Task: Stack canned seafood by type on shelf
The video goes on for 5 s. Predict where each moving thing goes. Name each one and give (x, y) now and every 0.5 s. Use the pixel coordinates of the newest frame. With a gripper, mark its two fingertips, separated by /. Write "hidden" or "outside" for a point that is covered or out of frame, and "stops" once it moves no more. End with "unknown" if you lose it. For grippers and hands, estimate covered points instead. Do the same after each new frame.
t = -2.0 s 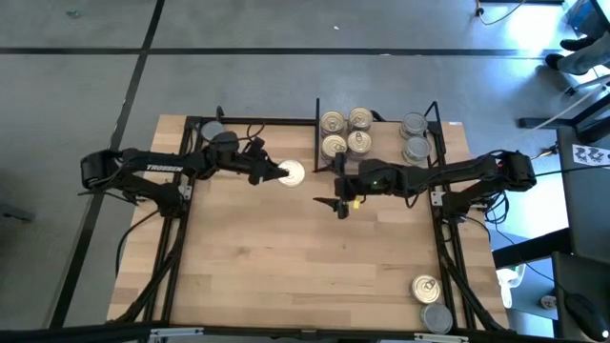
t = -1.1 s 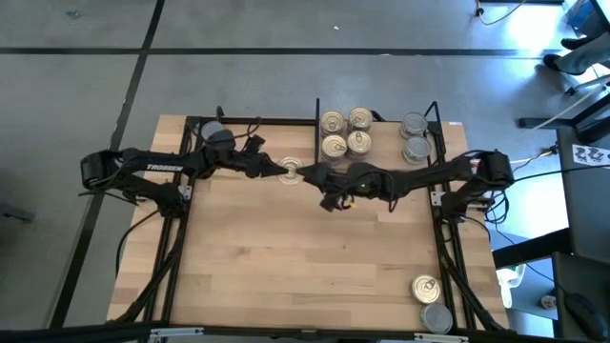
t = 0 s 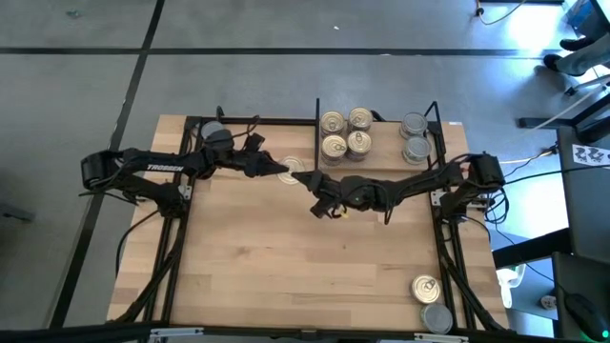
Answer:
gold pull-tab can: (291, 171) (294, 171) (306, 151) (335, 136) hidden hidden hidden hidden hidden hidden (387, 132)
robot's left gripper: (289, 165)/(287, 166) (288, 166)/(285, 167) (282, 154)/(278, 158) (275, 155)/(272, 162) (276, 162)/(274, 170) (276, 165)/(275, 173) (276, 164)/(275, 173) (276, 164)/(275, 173) (276, 164)/(275, 173) (276, 164)/(275, 173) (279, 181)/(276, 192)
robot's right gripper: (296, 179)/(293, 176) (300, 174)/(297, 170) (308, 160)/(307, 155) (332, 148)/(335, 139) (372, 142)/(377, 131) (385, 145)/(391, 134) (383, 143)/(389, 133) (383, 135)/(388, 126) (380, 139)/(388, 124) (382, 146)/(392, 130) (370, 203)/(376, 185)

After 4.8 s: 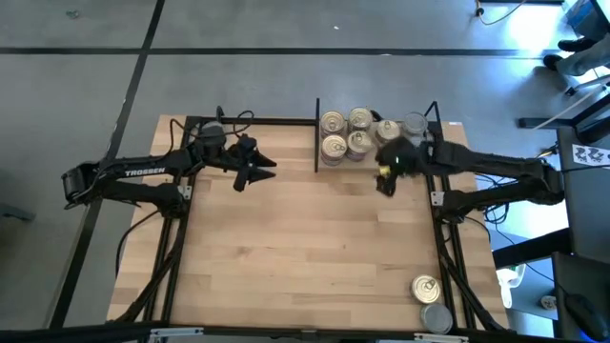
gold pull-tab can: (425, 289) (425, 289) (425, 289) (425, 289) hidden hidden (363, 237) (348, 227) (338, 219) stops
robot's left gripper: (277, 165)/(275, 174) (281, 201)/(277, 215) (284, 224)/(280, 238) (286, 224)/(282, 238) (286, 223)/(282, 238) (286, 223)/(282, 238) (287, 217)/(285, 232) (291, 206)/(291, 221) (312, 197)/(313, 212) (334, 208)/(334, 222) (334, 213)/(333, 223)
robot's right gripper: (373, 174)/(381, 157) (376, 233)/(382, 217) (406, 273)/(419, 261) (425, 305)/(435, 297) (421, 295)/(429, 288) (390, 273)/(397, 267) (362, 244)/(369, 239) (340, 226)/(345, 218) (349, 222)/(353, 212) (365, 235)/(368, 226) (366, 234)/(369, 225)

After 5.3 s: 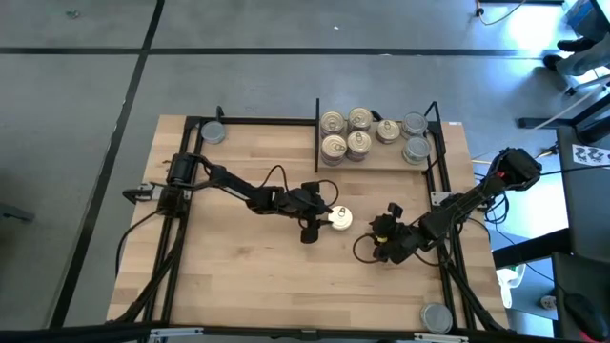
robot's right gripper: (365, 234)/(368, 225) (362, 236)/(364, 226) (357, 235)/(360, 217) (352, 229)/(349, 216) (350, 228)/(343, 217) (350, 227)/(343, 218) (350, 230)/(342, 219) (351, 233)/(341, 221) (349, 224)/(340, 211) (344, 222)/(335, 211) (340, 222)/(333, 214)

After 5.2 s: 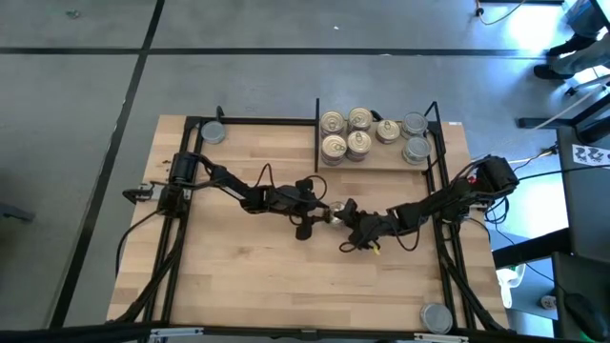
gold pull-tab can: (335, 214) hidden hidden hidden hidden hidden hidden hidden hidden (390, 127) (390, 127)
robot's left gripper: (328, 210)/(328, 220) (316, 204)/(316, 215) (285, 193)/(285, 204) (283, 191)/(284, 201) (283, 190)/(284, 201) (283, 190)/(283, 201) (283, 190)/(283, 201) (283, 190)/(283, 201) (282, 191)/(283, 202) (278, 177)/(280, 187) (241, 143)/(249, 149)
robot's right gripper: (339, 220)/(334, 214) (340, 206)/(339, 197) (362, 169)/(366, 159) (386, 137)/(391, 126) (390, 129)/(395, 119) (390, 127)/(394, 118) (388, 131)/(394, 118) (385, 133)/(392, 118) (385, 137)/(392, 123) (366, 165)/(372, 150) (338, 209)/(340, 193)

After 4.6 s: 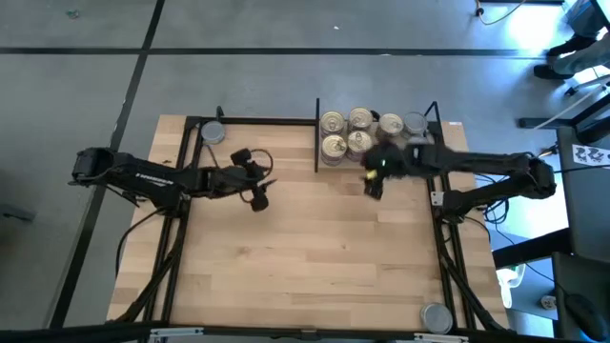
silver can: (213, 132) hidden hidden hidden (213, 132) (213, 132) (213, 132) (213, 132) (213, 132) (230, 145) (251, 164)
robot's left gripper: (274, 170)/(277, 180) (233, 139)/(241, 144) (215, 128)/(224, 131) (218, 130)/(225, 134) (222, 137)/(226, 141) (225, 146)/(227, 148) (231, 151)/(231, 152) (238, 146)/(239, 147) (208, 122)/(215, 129) (218, 128)/(224, 137) (250, 159)/(255, 169)
robot's right gripper: (360, 176)/(365, 161) (338, 210)/(340, 194) stops

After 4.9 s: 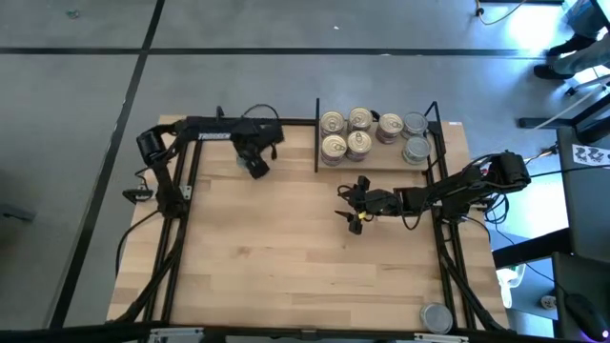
silver can: (247, 157) (269, 192) (300, 225) (304, 227) (308, 230) (312, 232) stops
robot's left gripper: (244, 152)/(250, 161) (269, 185)/(272, 195) (305, 215)/(306, 226) (308, 227)/(307, 239) (304, 224)/(303, 236) stops
robot's right gripper: (334, 211)/(337, 196) (334, 211)/(337, 196) (333, 212)/(336, 197) (329, 217)/(332, 201) (326, 216)/(328, 201) (323, 218)/(325, 203) (322, 219)/(325, 204) (322, 219)/(324, 204) (325, 233)/(324, 216) (328, 249)/(324, 232) (323, 244)/(316, 231)

